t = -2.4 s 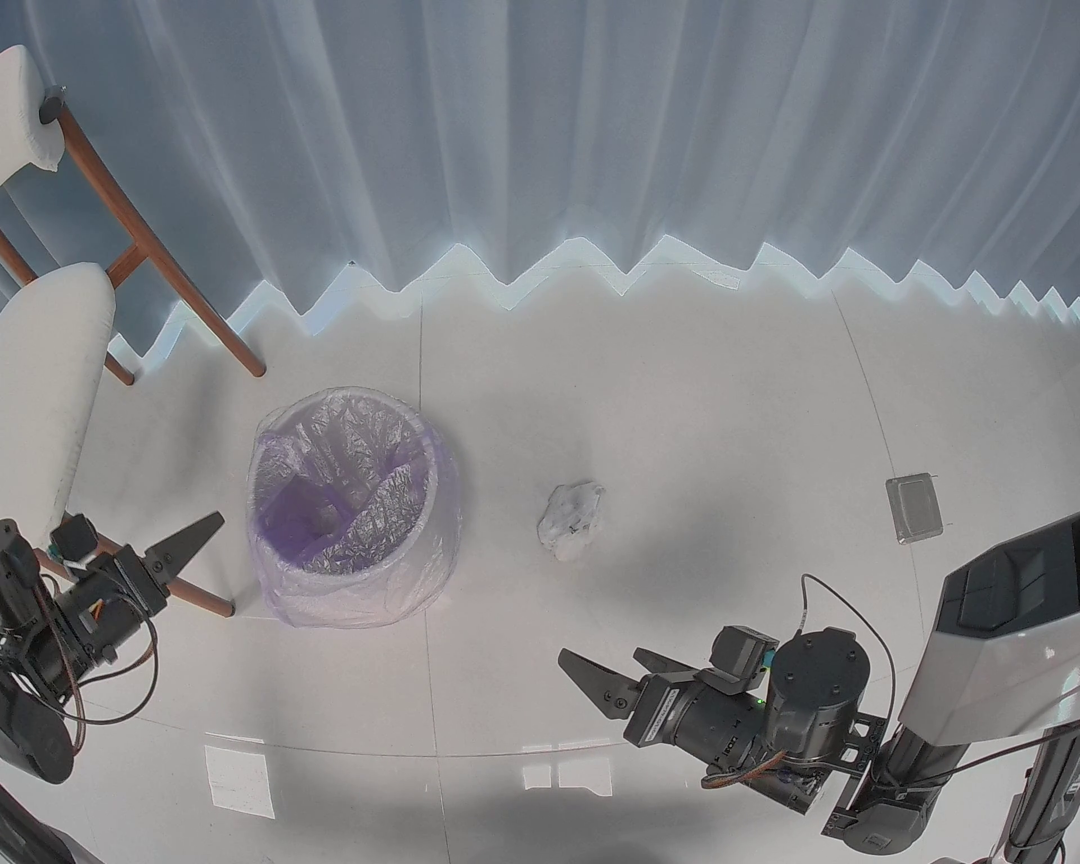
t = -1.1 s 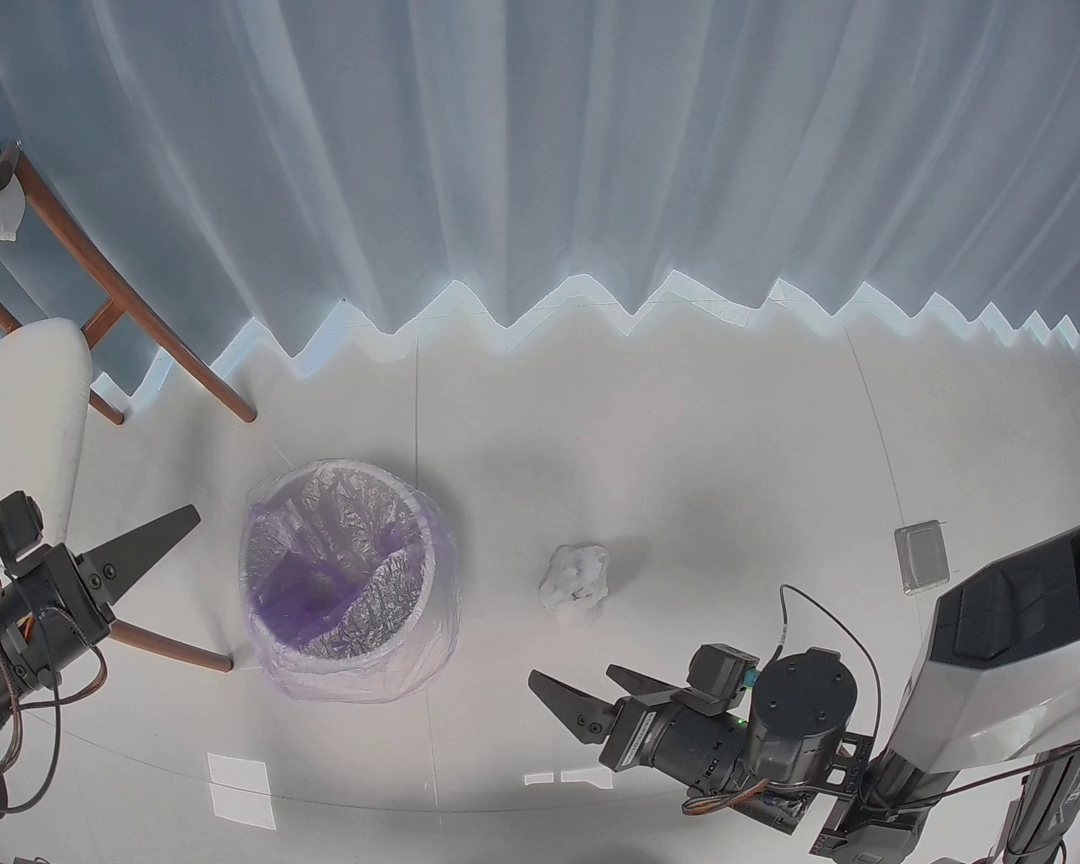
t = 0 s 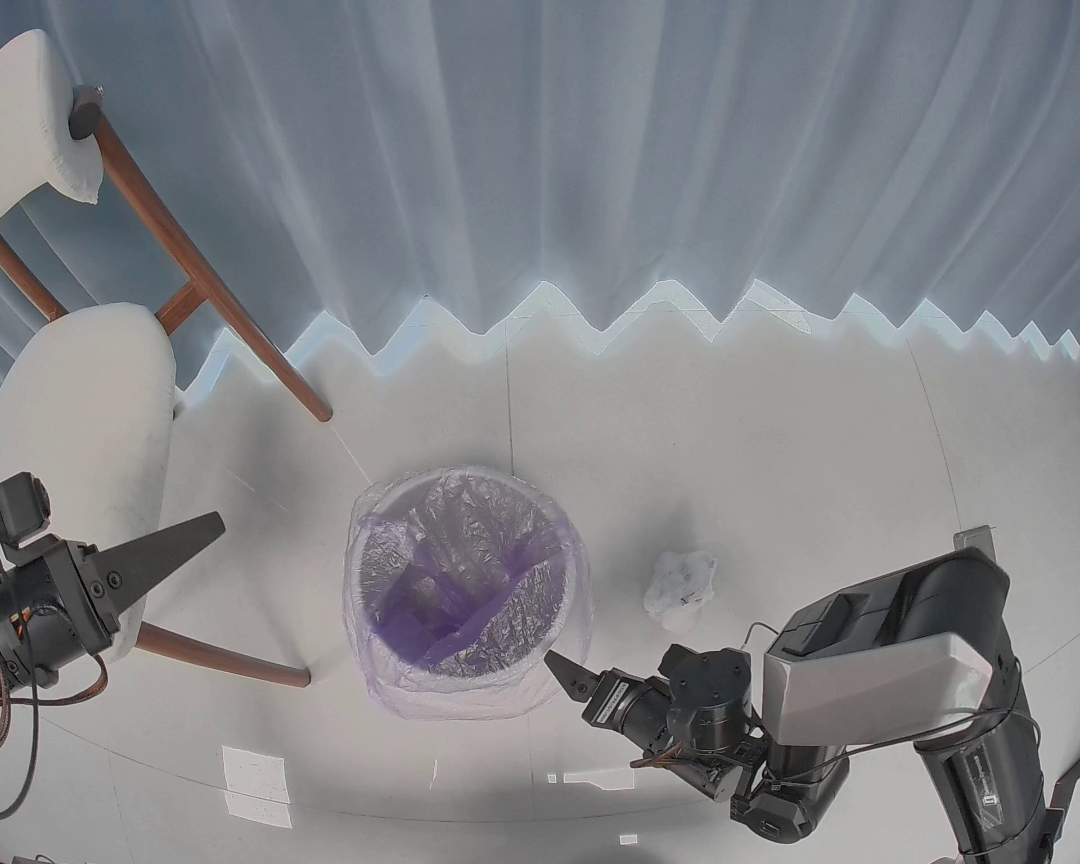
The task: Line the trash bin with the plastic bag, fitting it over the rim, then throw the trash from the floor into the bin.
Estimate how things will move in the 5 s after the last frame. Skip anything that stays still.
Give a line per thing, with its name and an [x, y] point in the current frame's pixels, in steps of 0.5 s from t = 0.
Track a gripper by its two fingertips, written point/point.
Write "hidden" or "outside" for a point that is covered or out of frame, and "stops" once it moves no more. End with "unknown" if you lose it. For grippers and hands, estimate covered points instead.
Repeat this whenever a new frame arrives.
robot's left gripper: [195, 530]/[215, 524] [181, 534]/[203, 525] [179, 539]/[202, 528] [178, 547]/[201, 537] [175, 556]/[199, 546] [171, 556]/[195, 544] stops
robot's right gripper: [550, 661]/[612, 679] [552, 646]/[611, 666] [564, 635]/[594, 647] [584, 644]/[587, 646] [564, 641]/[622, 657] [555, 648]/[611, 639] [547, 636]/[597, 619] [566, 629]/[569, 628] [590, 625]/[593, 624] [596, 628]/[599, 627] [593, 652]/[596, 652]

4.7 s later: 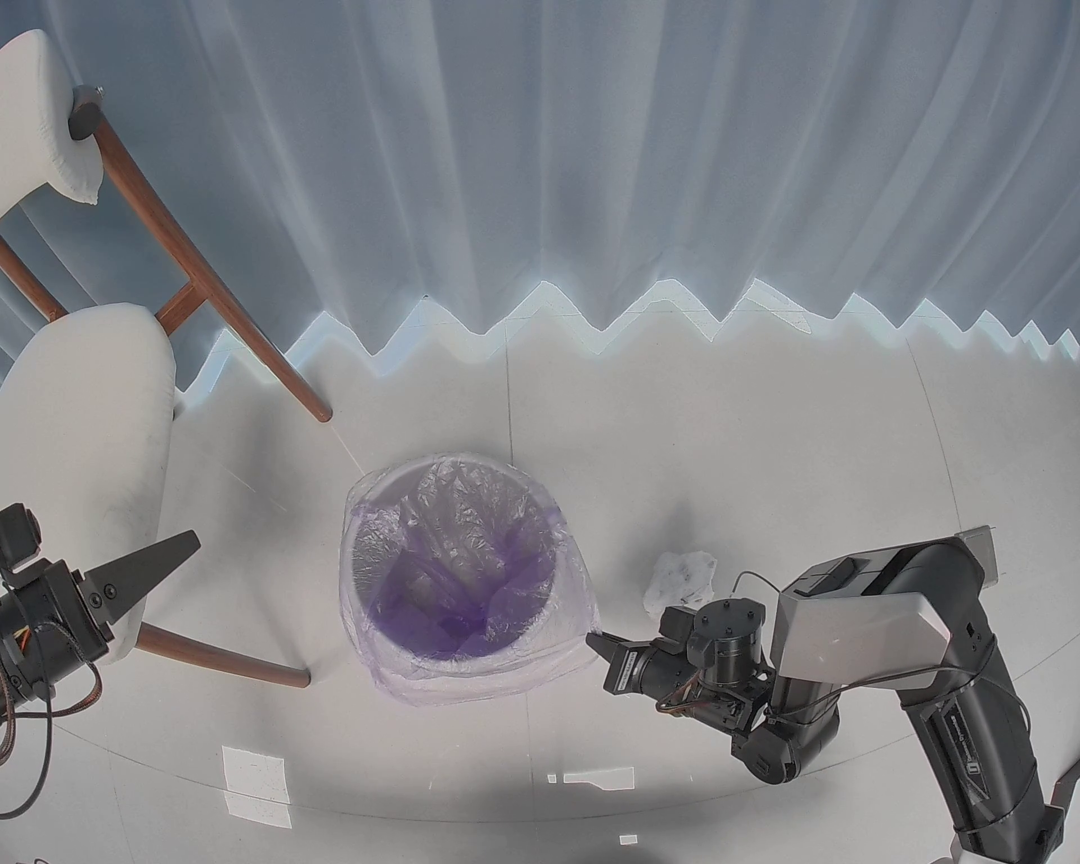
robot's left gripper: [167, 553]/[191, 540] [165, 551]/[190, 538] [163, 554]/[188, 540] [163, 553]/[188, 540] [161, 557]/[186, 542] [159, 557]/[176, 545] [160, 558]/[180, 550] [161, 561]/[180, 553] [161, 583]/[181, 579] [155, 578]/[174, 577] [140, 577]/[159, 582]
robot's right gripper: [590, 643]/[593, 643] [594, 656]/[597, 656] [599, 660]/[602, 660] [574, 650]/[632, 657] [598, 582]/[654, 600] [680, 514]/[734, 532] [686, 562]/[743, 567] [687, 563]/[746, 563] [676, 582]/[734, 579] [695, 584]/[702, 584] [701, 572]/[707, 571]

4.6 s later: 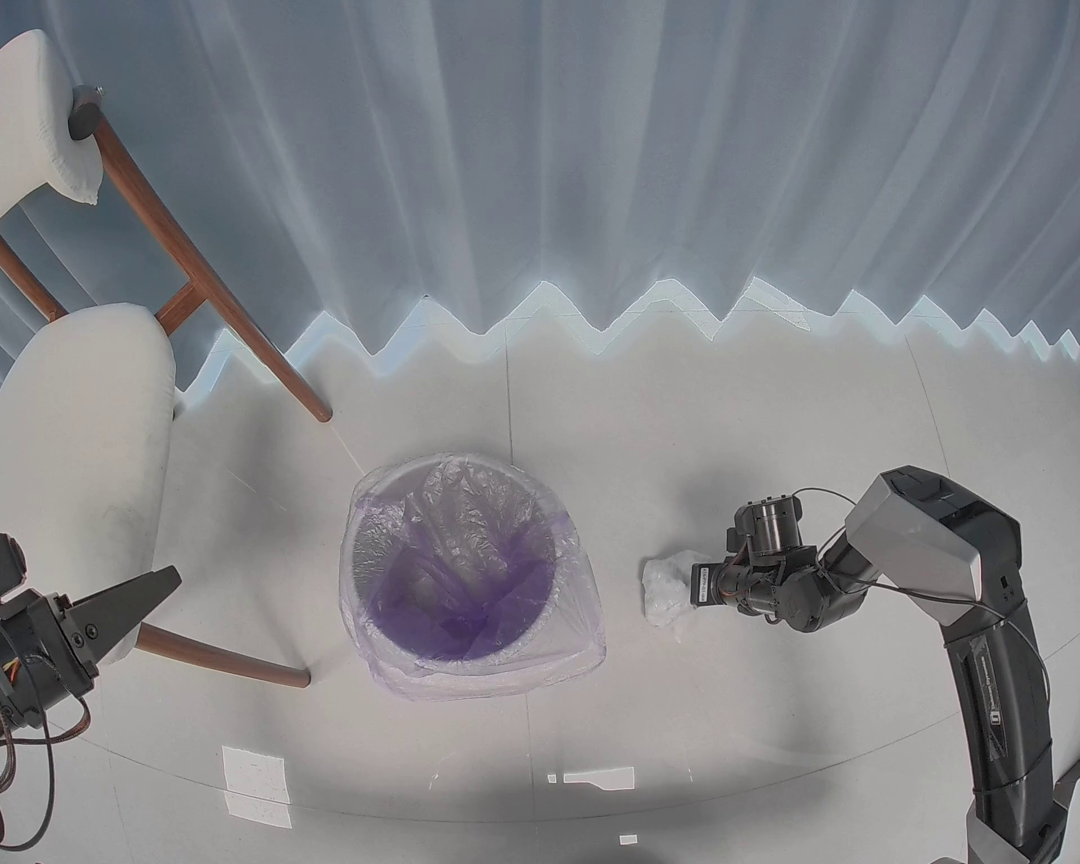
crumpled white paper: [678, 591] [700, 579] [726, 565] [679, 541] [569, 539] [481, 560] [449, 572] [460, 583] [466, 589] stops
robot's left gripper: [153, 576]/[172, 576] [139, 576]/[156, 582] [133, 569]/[149, 577] [129, 557]/[144, 564] [128, 555]/[143, 562] [130, 559]/[145, 565] [132, 564]/[148, 569] [134, 567]/[150, 572] [131, 563]/[147, 568] [128, 557]/[152, 579] [132, 583]/[170, 635]
robot's right gripper: [695, 581]/[700, 580] [708, 570]/[713, 570] [758, 561]/[763, 561] [708, 528]/[713, 529] [596, 545]/[603, 543] [502, 566]/[509, 562] [470, 574]/[477, 571] [438, 598]/[505, 566] [434, 594]/[510, 559] [481, 548]/[566, 518] [709, 494]/[786, 476]

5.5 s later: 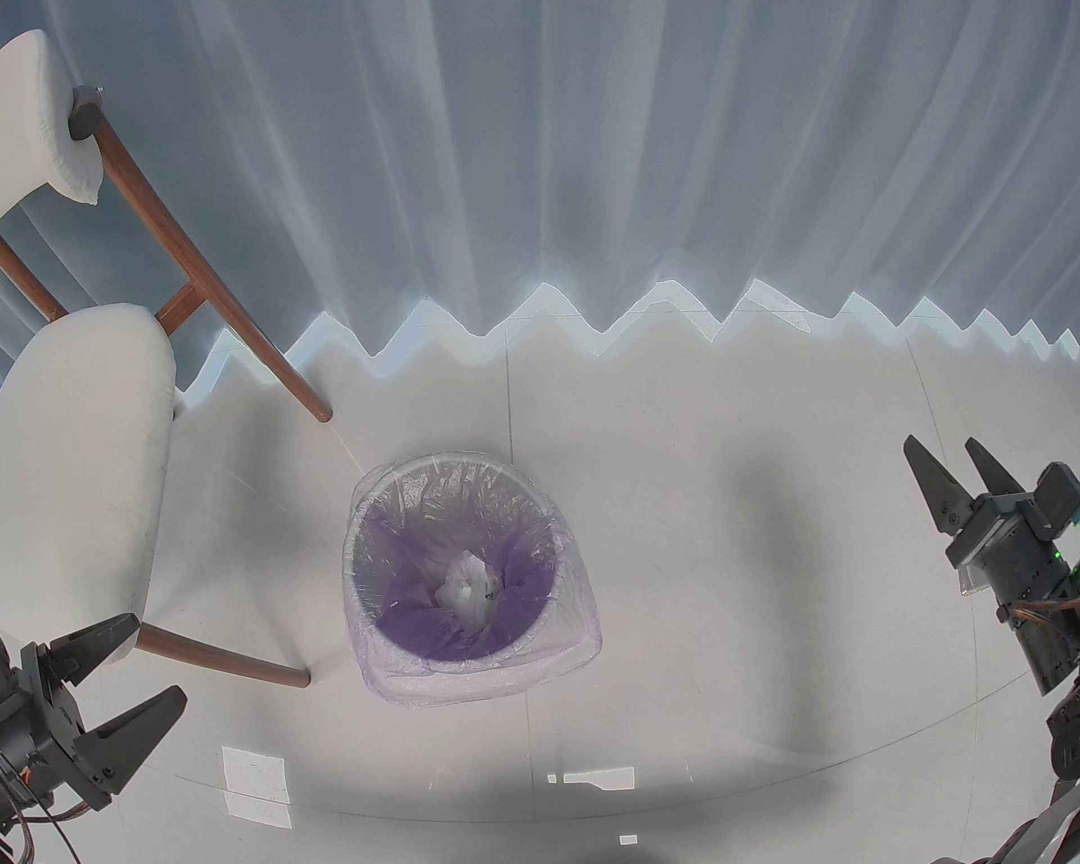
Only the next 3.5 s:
purple plastic bag: [467, 581] [512, 586] [556, 591] [601, 596] stops
round trash bin: [456, 565] [503, 570] [550, 575] [597, 581] stops
crumpled white paper: [467, 591] [506, 593] [544, 596] [582, 599] stops
robot's left gripper: [133, 619]/[176, 693] [118, 626]/[170, 698] [135, 702]/[194, 786] [130, 753]/[201, 828] [80, 733]/[159, 784] [57, 730]/[139, 767] [93, 739]/[177, 806] [75, 736]/[157, 785]
robot's right gripper: [910, 451]/[966, 452] [988, 448]/[1035, 444] [1000, 572]/[1051, 546] [984, 746]/[1042, 694] [1002, 743]/[1058, 691] [998, 750]/[1056, 692] [999, 748]/[1056, 692] [1004, 740]/[1059, 692]

